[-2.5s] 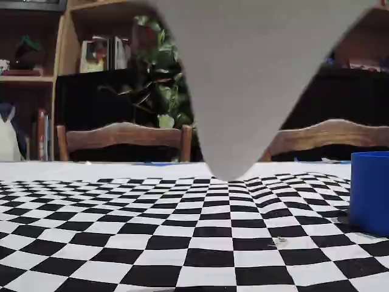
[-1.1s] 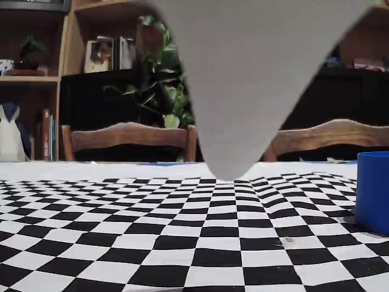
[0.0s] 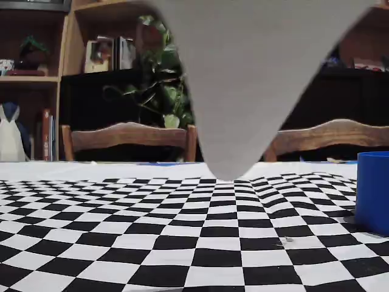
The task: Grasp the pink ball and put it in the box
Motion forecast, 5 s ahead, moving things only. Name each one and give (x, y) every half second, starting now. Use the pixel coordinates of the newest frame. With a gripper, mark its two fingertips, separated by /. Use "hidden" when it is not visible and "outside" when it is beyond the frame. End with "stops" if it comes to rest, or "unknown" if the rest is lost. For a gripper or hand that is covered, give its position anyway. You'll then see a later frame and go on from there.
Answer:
white robot gripper: (224, 173)/(228, 178) (224, 173)/(228, 178) (224, 173)/(228, 178) (223, 167)/(228, 172) (223, 160)/(227, 165) (222, 107)/(228, 114) (221, 24)/(229, 32) outside outside outside outside

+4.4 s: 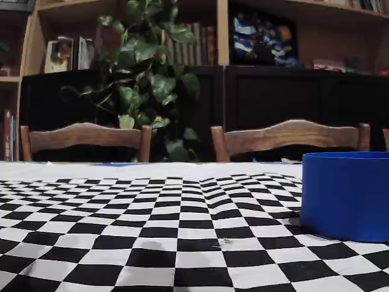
pink faceted ball: hidden hidden hidden (367, 221) (329, 222) (266, 224) (203, 226) (186, 226) (180, 226) (174, 226) (173, 226)
white robot gripper: outside outside outside outside outside outside outside outside outside (113, 91)/(244, 95) (111, 114)/(246, 119)

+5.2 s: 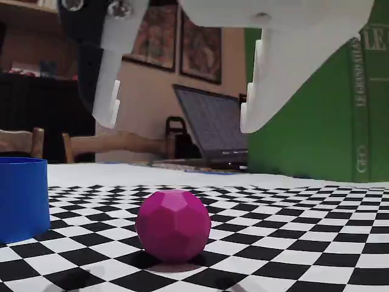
white robot gripper: (110, 125)/(246, 131) (102, 138)/(246, 146) (100, 151)/(245, 159) (103, 164)/(244, 171) (107, 168)/(243, 176) (110, 180)/(243, 189) (112, 197)/(243, 207) (114, 207)/(243, 219) (116, 211)/(242, 224) (116, 214)/(242, 226) (119, 213)/(241, 226)

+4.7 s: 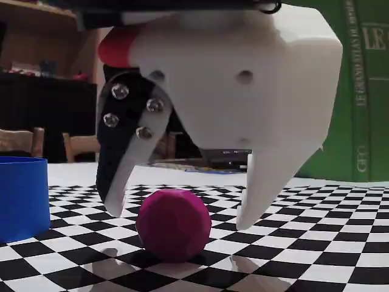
pink faceted ball: (173, 226) (173, 226) (173, 226) (173, 226) (173, 225) (176, 224) (193, 224) (205, 214) (204, 167) (204, 120) (204, 104)
white robot gripper: (117, 215)/(242, 228) (120, 212)/(241, 224) (121, 229)/(241, 242) (120, 232)/(241, 245) (121, 233)/(241, 247) (126, 235)/(241, 248) (148, 239)/(242, 248) (165, 234)/(242, 240) (166, 189)/(240, 194) (168, 145)/(238, 148) (168, 130)/(239, 133)

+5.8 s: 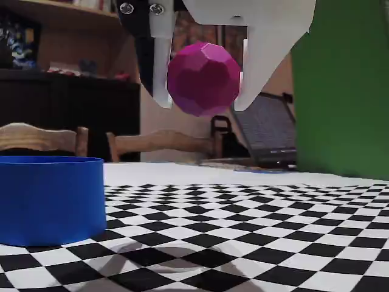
pink faceted ball: (204, 79) (204, 74) (204, 69) (204, 68) (204, 75) (204, 81) (204, 89) (204, 96) (204, 103) (204, 109) (204, 116)
white robot gripper: (167, 106)/(239, 109) (168, 100)/(239, 103) (168, 95)/(239, 98) (169, 94)/(238, 97) (169, 100)/(237, 103) (170, 106)/(236, 108) (171, 112)/(235, 114) (173, 118)/(234, 120) (175, 124)/(233, 126) (175, 130)/(233, 132) (175, 136)/(233, 139)

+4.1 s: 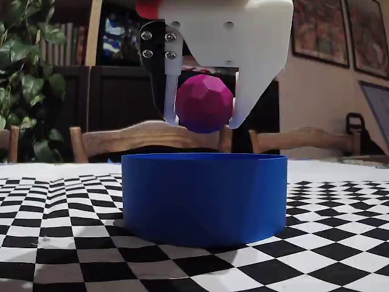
pink faceted ball: (204, 104) (204, 111) (204, 116) hidden hidden hidden hidden hidden hidden hidden hidden
white robot gripper: (175, 125)/(233, 127) (175, 131)/(233, 133) (173, 136)/(233, 139) (162, 132)/(232, 138) (151, 129)/(232, 138) (144, 127)/(231, 137) outside outside (224, 173)/(229, 179) (224, 204)/(229, 210) (224, 211)/(229, 218)

